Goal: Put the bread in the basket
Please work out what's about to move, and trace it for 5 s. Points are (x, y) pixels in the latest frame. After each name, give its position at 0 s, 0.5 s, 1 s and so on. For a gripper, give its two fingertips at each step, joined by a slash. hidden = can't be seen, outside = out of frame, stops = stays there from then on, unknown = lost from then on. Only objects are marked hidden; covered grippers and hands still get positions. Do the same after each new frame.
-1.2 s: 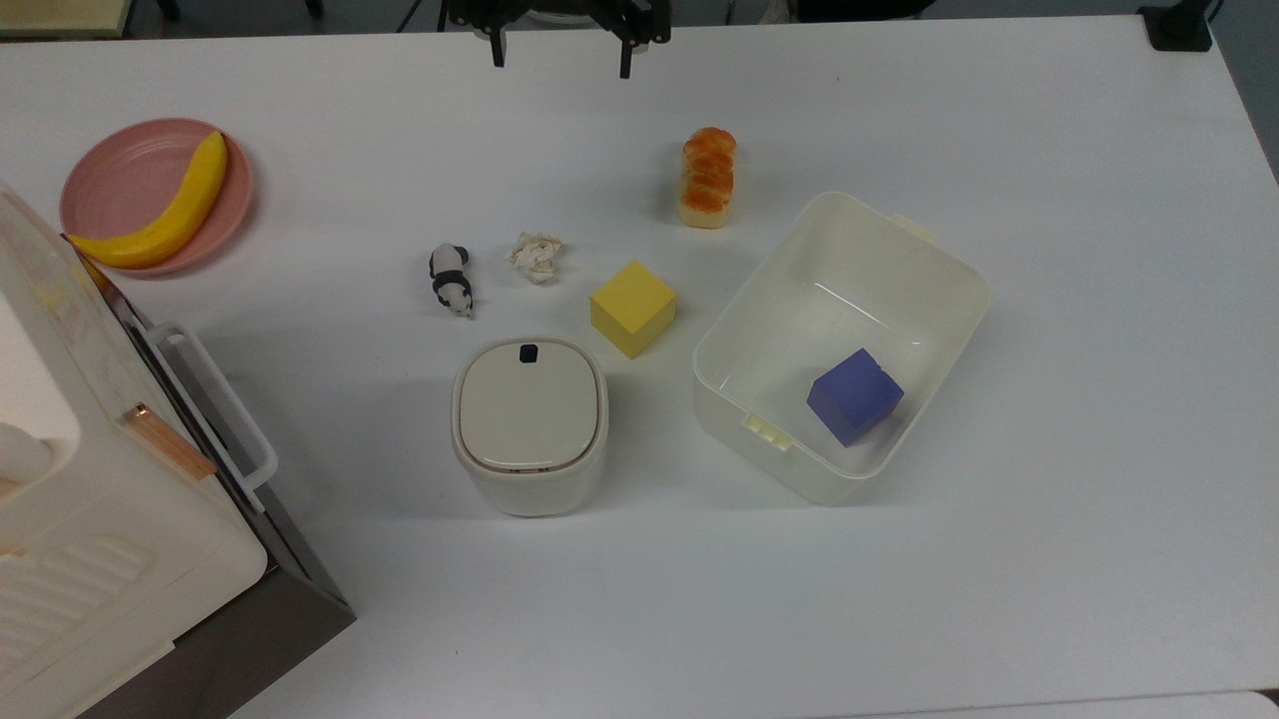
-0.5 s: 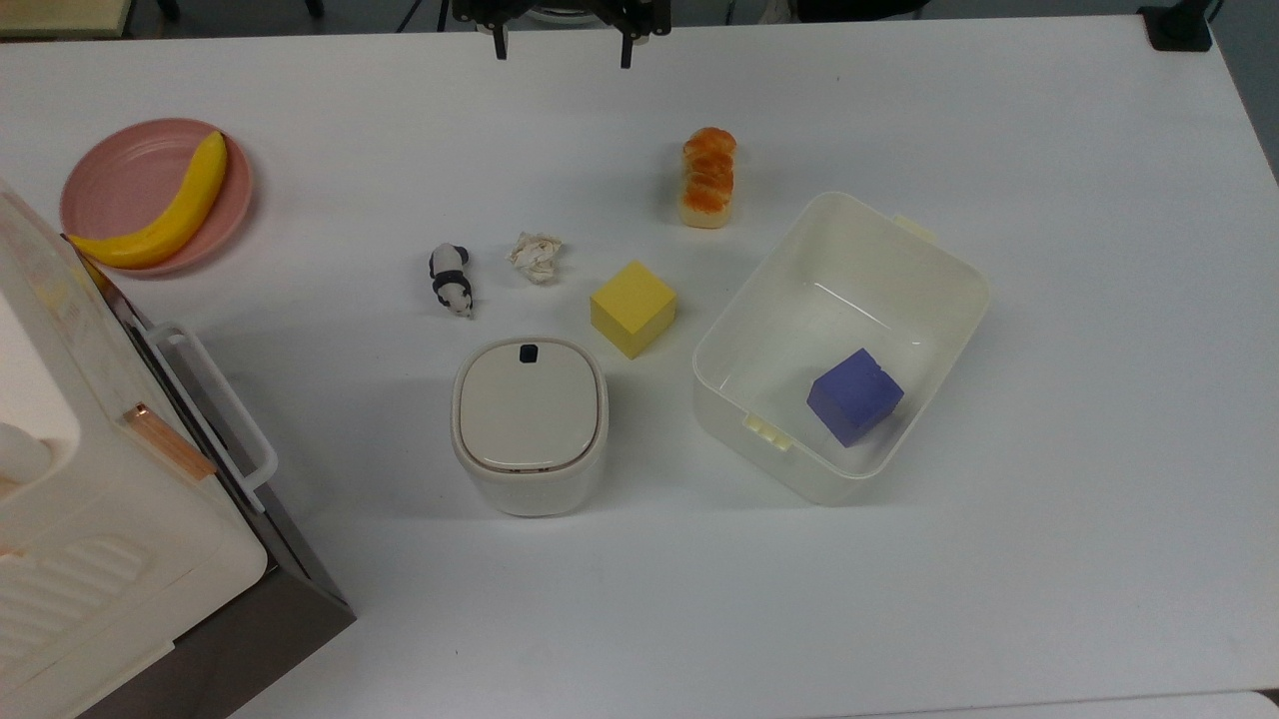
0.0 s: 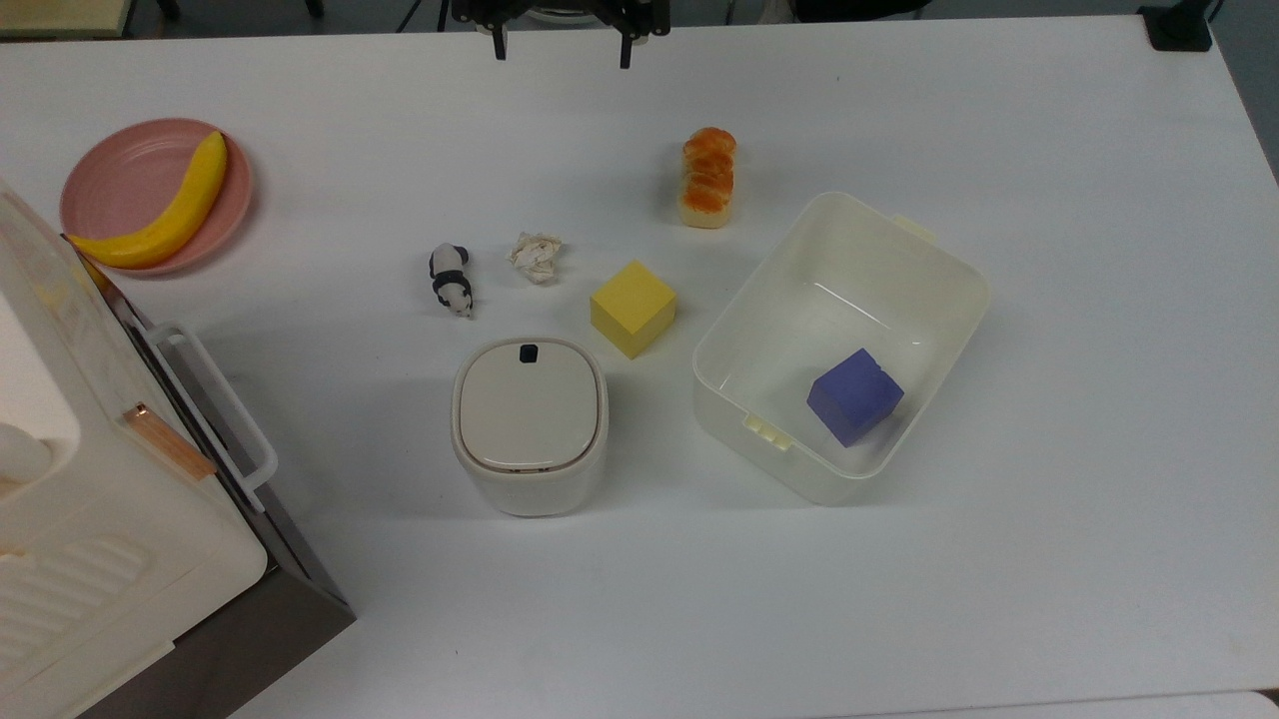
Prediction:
golden bread roll: (707, 178) (707, 178) (707, 178) (707, 178) (707, 178) (708, 177) (710, 172) (735, 124) (753, 134) (773, 259) (782, 343)
gripper: (508, 53)/(619, 59) (497, 71)/(607, 77) (493, 107)/(601, 111) (539, 153)/(634, 149) (668, 180)/(747, 174) (686, 192)/(760, 188) (690, 189)/(737, 183) (710, 138)/(721, 136) (735, 106)/(747, 105) (769, 265)/(781, 268) (738, 247)/(824, 269)

